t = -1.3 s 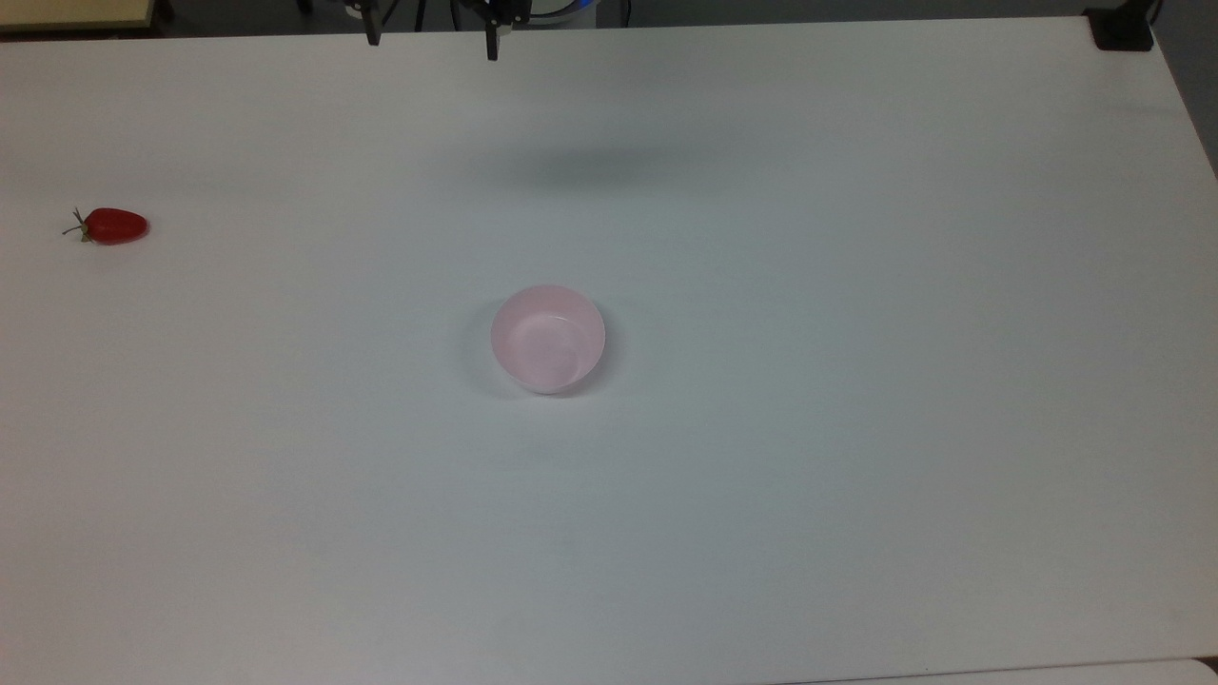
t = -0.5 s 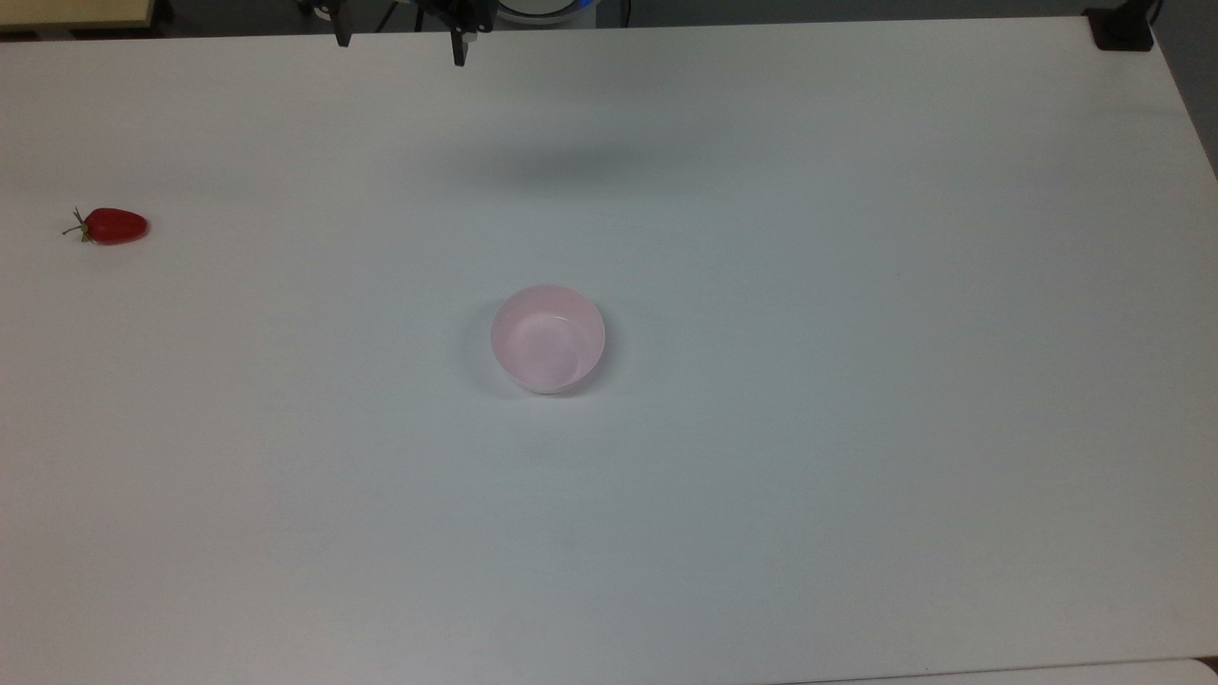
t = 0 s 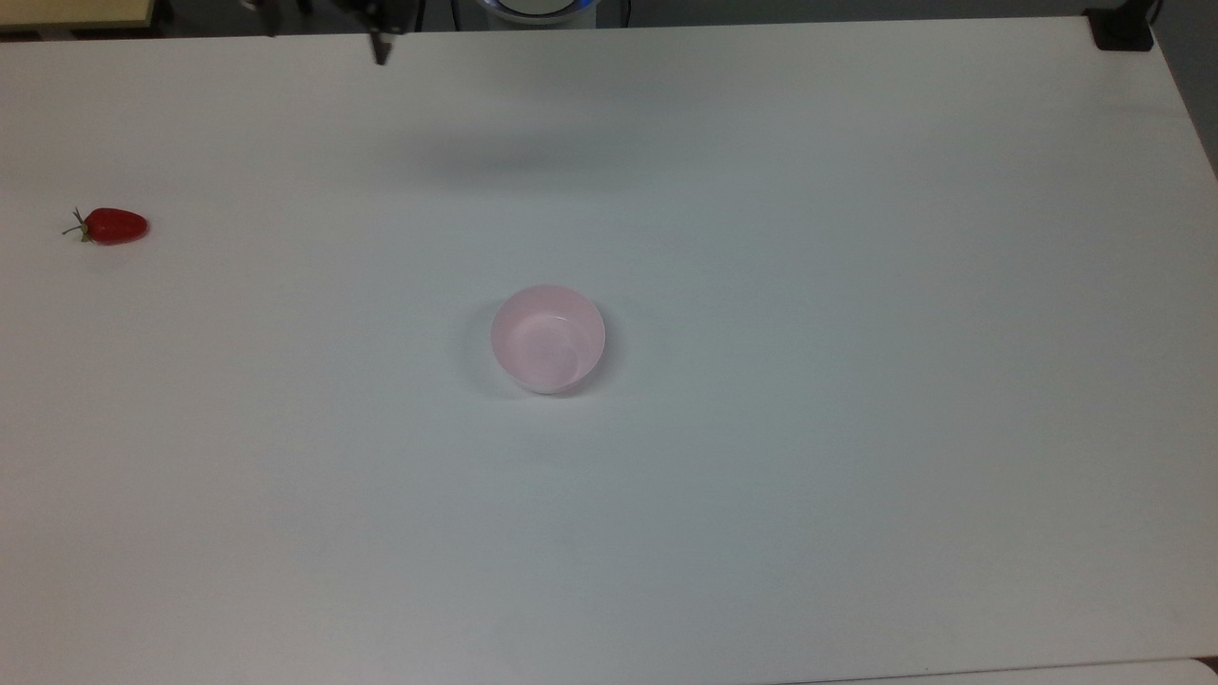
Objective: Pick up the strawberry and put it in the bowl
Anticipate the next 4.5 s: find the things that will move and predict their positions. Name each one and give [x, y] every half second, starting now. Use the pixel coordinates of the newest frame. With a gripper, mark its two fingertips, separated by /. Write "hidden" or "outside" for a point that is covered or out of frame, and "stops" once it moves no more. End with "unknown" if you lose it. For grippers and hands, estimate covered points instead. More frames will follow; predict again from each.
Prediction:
red strawberry: [112, 226] [112, 226] [112, 226] [112, 226] [113, 228] [136, 248] [234, 284] [476, 315] [564, 338] [548, 335]
gripper: [289, 22]/[392, 42] [158, 76]/[242, 111] [84, 132]/[137, 180] [96, 175]/[128, 229] [106, 209]/[129, 258] [113, 229]/[127, 257] [210, 278]/[234, 306] [478, 287]/[516, 310] [503, 271]/[580, 310] [459, 107]/[563, 119]

